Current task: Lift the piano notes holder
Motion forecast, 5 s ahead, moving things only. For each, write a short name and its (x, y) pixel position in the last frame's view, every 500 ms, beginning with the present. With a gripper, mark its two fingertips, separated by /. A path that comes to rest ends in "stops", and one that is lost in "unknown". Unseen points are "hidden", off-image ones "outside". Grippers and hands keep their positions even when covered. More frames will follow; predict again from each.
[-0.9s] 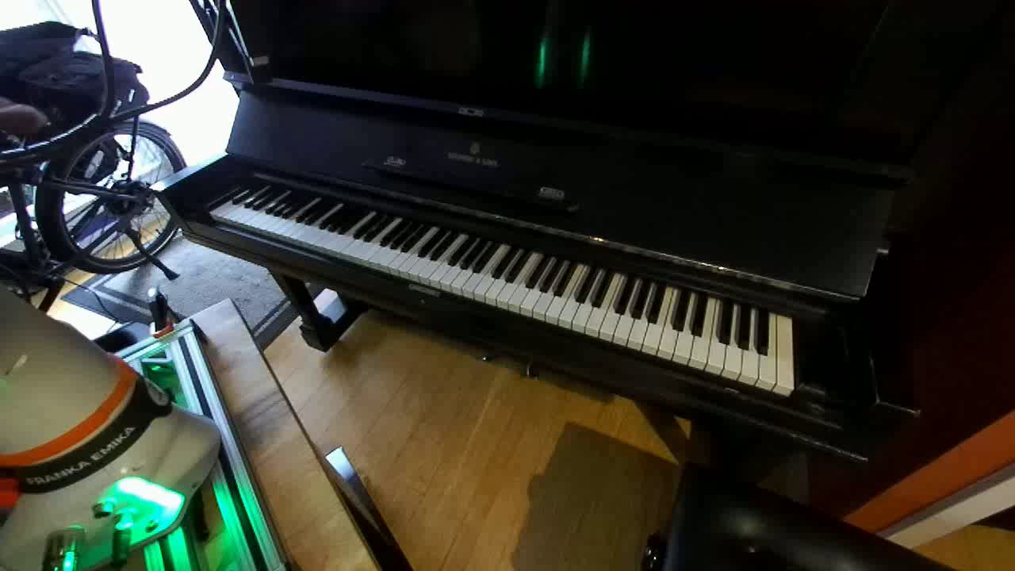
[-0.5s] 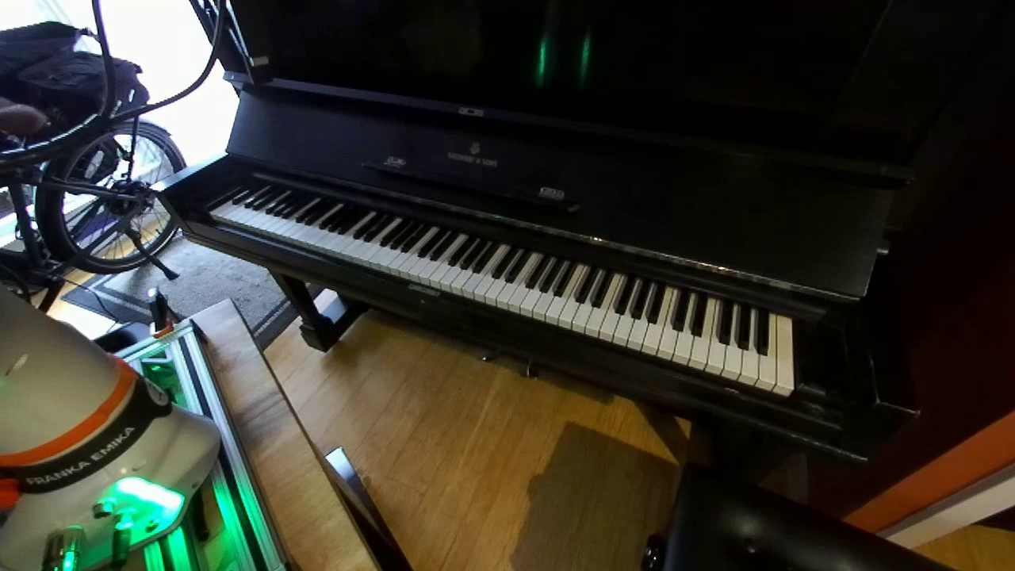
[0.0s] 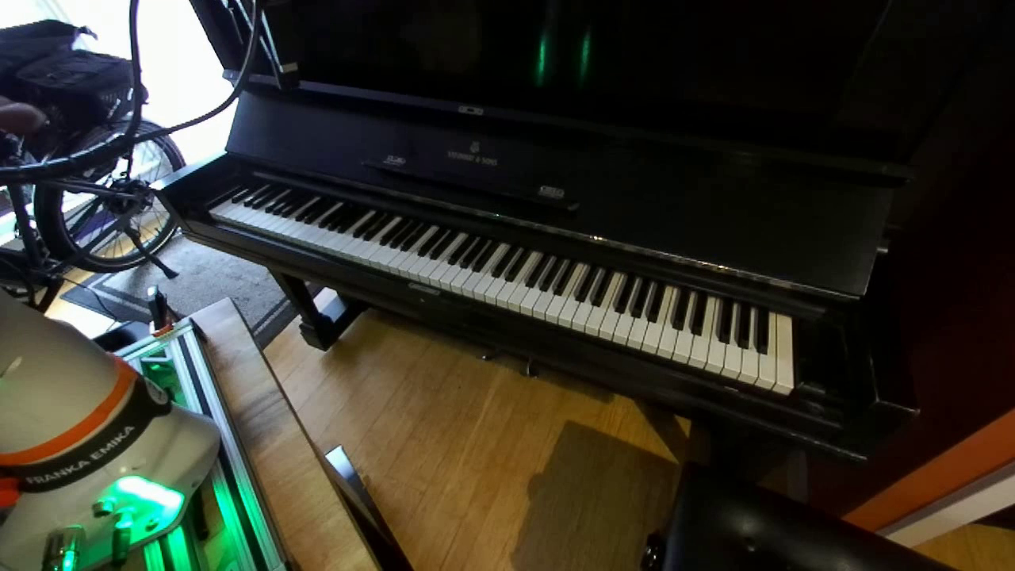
gripper: (295, 91)/(259, 50) (375, 152)/(336, 93) (458, 189)/(429, 127) (489, 210)/(464, 151) (506, 213)/(487, 155) (542, 224)/(539, 202) (561, 226)/(561, 226) (567, 220)/(567, 219) (571, 215)/(571, 215) (568, 207)/(568, 206) (566, 189)/(566, 189)

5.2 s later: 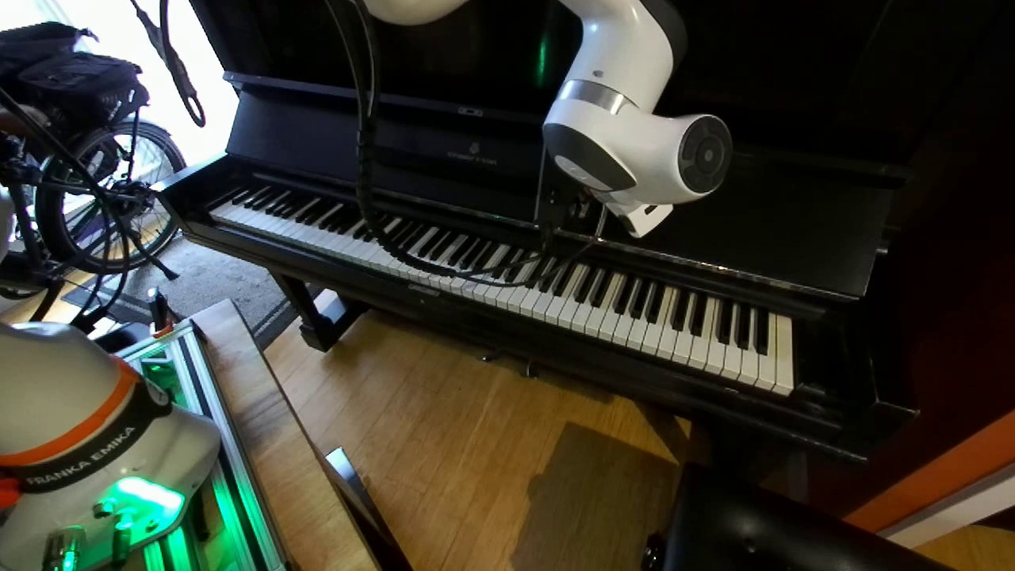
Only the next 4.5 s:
gripper: (565, 187)/(565, 187) (564, 185)/(564, 184) (565, 184)/(565, 184) (552, 177)/(552, 176) (512, 185)/(512, 184) (465, 204)/(445, 182) (425, 210)/(387, 180) (403, 224)/(367, 192) stops

